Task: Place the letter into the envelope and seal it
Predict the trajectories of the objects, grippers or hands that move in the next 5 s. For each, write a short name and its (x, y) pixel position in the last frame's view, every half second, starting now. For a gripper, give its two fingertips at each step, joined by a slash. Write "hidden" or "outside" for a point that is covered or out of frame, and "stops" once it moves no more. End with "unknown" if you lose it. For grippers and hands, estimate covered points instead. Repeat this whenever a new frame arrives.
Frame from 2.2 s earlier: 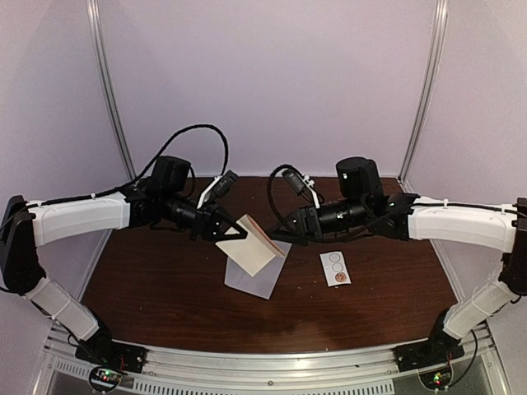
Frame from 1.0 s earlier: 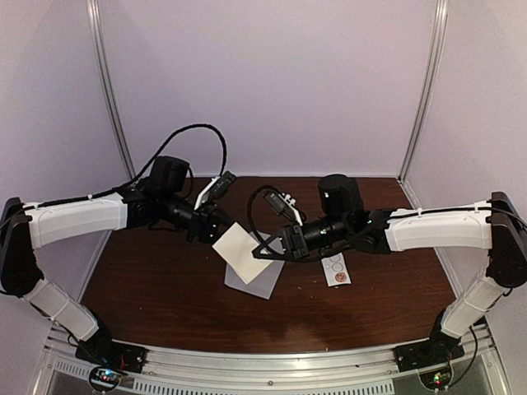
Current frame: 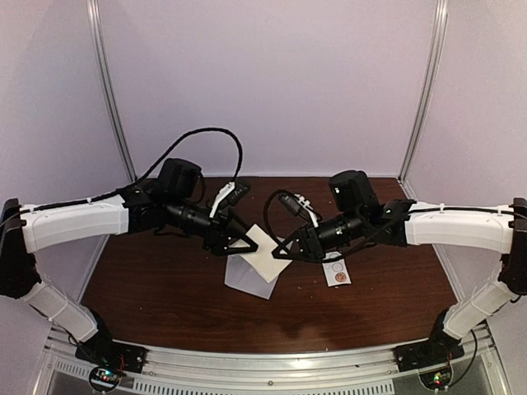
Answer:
cream folded letter: (262, 253) (262, 256) (263, 260) (264, 235) (267, 203) (266, 193) (256, 195) (242, 191) (209, 185) (195, 186) (198, 189)
robot's left gripper: (254, 235)/(256, 247) (257, 242)/(257, 242) (258, 250)/(258, 250) (250, 228)/(255, 240) (253, 203)/(255, 211) (257, 199)/(257, 202) (258, 200)/(258, 202) (254, 201)/(254, 201) (196, 182)/(196, 182) (192, 186)/(192, 186) (196, 190)/(196, 190)
robot's right gripper: (273, 255)/(273, 255) (272, 254)/(273, 252) (262, 246)/(262, 245) (266, 229)/(266, 229) (281, 180)/(281, 180) (282, 175)/(282, 175) (276, 185)/(276, 185) (275, 191)/(279, 188) (275, 215)/(292, 216) (278, 237)/(296, 239) (275, 243)/(293, 246)

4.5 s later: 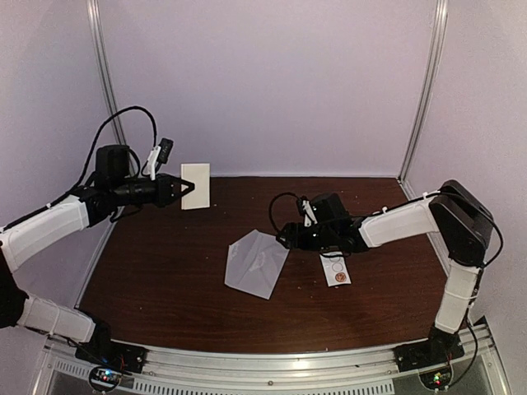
cream folded letter: (195, 186) (198, 189) (199, 191) (200, 193) (220, 232) (229, 254) (230, 266) (232, 269) (234, 271) (233, 275) (232, 277)
robot's left gripper: (193, 187)/(193, 187) (196, 191)/(196, 191) (196, 191)/(196, 191) (197, 193)/(197, 193) (218, 233)/(218, 233) (226, 254)/(226, 254) (228, 265)/(228, 265) (230, 269)/(230, 269) (231, 271)/(231, 271) (232, 276)/(232, 276) (226, 279)/(233, 276)
robot's right gripper: (277, 237)/(296, 240) (274, 243)/(293, 246) (267, 241)/(284, 244) (261, 242)/(277, 245) (265, 234)/(283, 237) (276, 257)/(294, 258) (269, 267)/(287, 268) (264, 274)/(281, 275) (261, 275)/(278, 277) stops

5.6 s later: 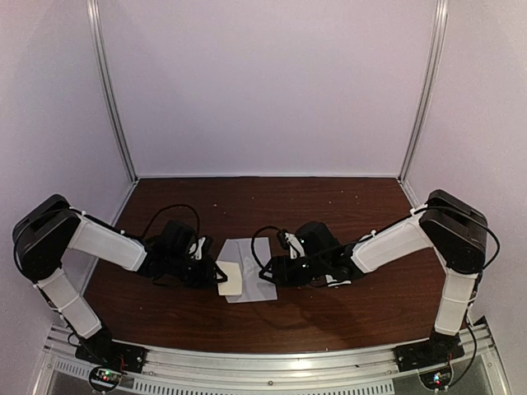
cream folded letter: (230, 278) (231, 278) (234, 277) (236, 276) (234, 277) (236, 279) (241, 277) (242, 273) (231, 275) (229, 287) (231, 289)
pale lavender envelope: (246, 270) (245, 270) (243, 269) (243, 268) (243, 269) (242, 270) (241, 269) (240, 267) (237, 268) (236, 278) (236, 280)
robot's left gripper: (223, 280)/(227, 279) (227, 279)/(227, 279) (232, 280)/(232, 280) (233, 279)/(233, 279) (230, 278)/(230, 278) (232, 281)/(232, 281) (239, 280)/(239, 280) (239, 276)/(239, 276) (224, 278)/(224, 278) (226, 288)/(226, 288) (232, 288)/(232, 288)
robot's right gripper: (260, 276)/(276, 278) (256, 277)/(272, 278) (255, 277)/(270, 279) (255, 277)/(270, 279) (254, 278)/(270, 279) (253, 278)/(269, 279) (252, 277)/(268, 278) (251, 276)/(267, 277) (252, 276)/(268, 277) (250, 276)/(266, 276) (247, 275)/(263, 276)

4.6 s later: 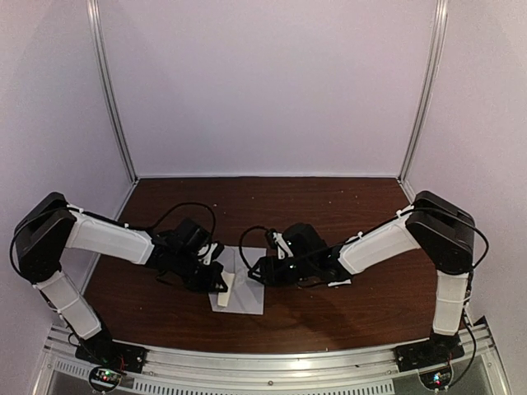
robot's left gripper: (226, 290)/(226, 290) (233, 289)/(233, 289) (218, 286)/(231, 285) (219, 285)/(227, 284) (221, 288)/(225, 288) (225, 290)/(226, 290) (229, 289)/(229, 289) (219, 279)/(224, 279) (222, 277)/(234, 275) (229, 275)/(240, 273) (232, 276)/(241, 274)
robot's right gripper: (249, 275)/(265, 276) (247, 275)/(263, 276) (250, 275)/(266, 275) (260, 283)/(276, 283) (256, 290)/(268, 291) (254, 290)/(264, 291) (251, 290)/(261, 291) (252, 290)/(263, 291) (253, 287)/(266, 288) (251, 285)/(263, 286) (249, 283)/(262, 284)

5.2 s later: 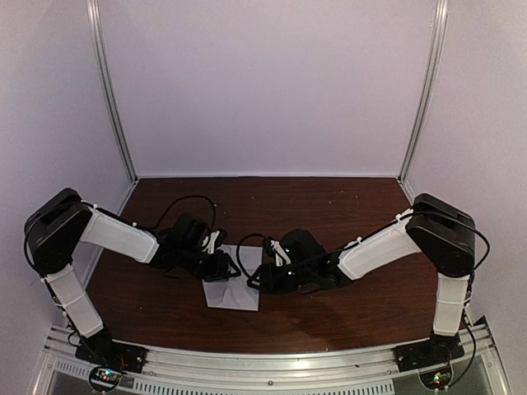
robot's left gripper: (231, 275)/(240, 273) (192, 244)/(202, 240) (188, 270)/(194, 268) (197, 269)/(201, 268) (201, 273)/(204, 272) (205, 269)/(207, 268) (218, 273)/(222, 272) (227, 283)/(231, 283) (226, 287)/(229, 286) (227, 289)/(230, 289) (233, 296)/(236, 296)
robot's right gripper: (249, 283)/(262, 284) (260, 282)/(269, 283) (252, 284)/(256, 284) (249, 285)/(253, 285) (248, 284)/(252, 284) (248, 284)/(252, 284) (248, 284)/(251, 284) (249, 284)/(251, 284) (242, 269)/(242, 269) stops

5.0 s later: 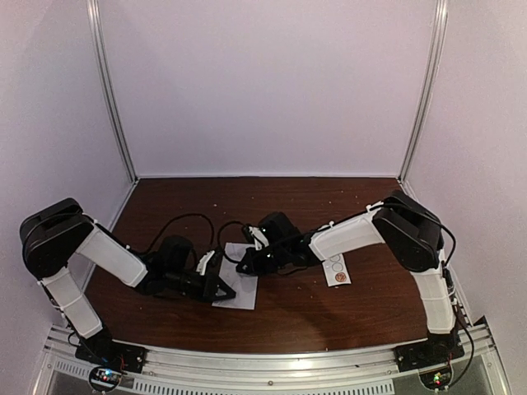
white sticker sheet with round seal: (335, 269) (335, 269) (335, 269) (335, 269) (335, 269) (335, 269) (333, 269) (324, 259) (295, 243) (279, 235) (277, 235)
robot's left gripper: (232, 295)/(235, 295) (237, 262)/(245, 262) (190, 191)/(205, 191) (180, 200)/(196, 200) (182, 201)/(197, 201) (182, 201)/(197, 201) (182, 202)/(198, 201) (193, 213)/(207, 211) (253, 241)/(263, 238) (268, 234)/(271, 231) (270, 232)/(270, 232)
robot's right gripper: (239, 269)/(239, 269) (265, 234)/(277, 235) (347, 251)/(359, 253) (347, 269)/(356, 270) (344, 272)/(349, 273) (342, 275)/(345, 276) (341, 275)/(341, 275) (331, 265)/(331, 265) (305, 251)/(305, 251) (289, 243)/(289, 243) (288, 245)/(288, 245)

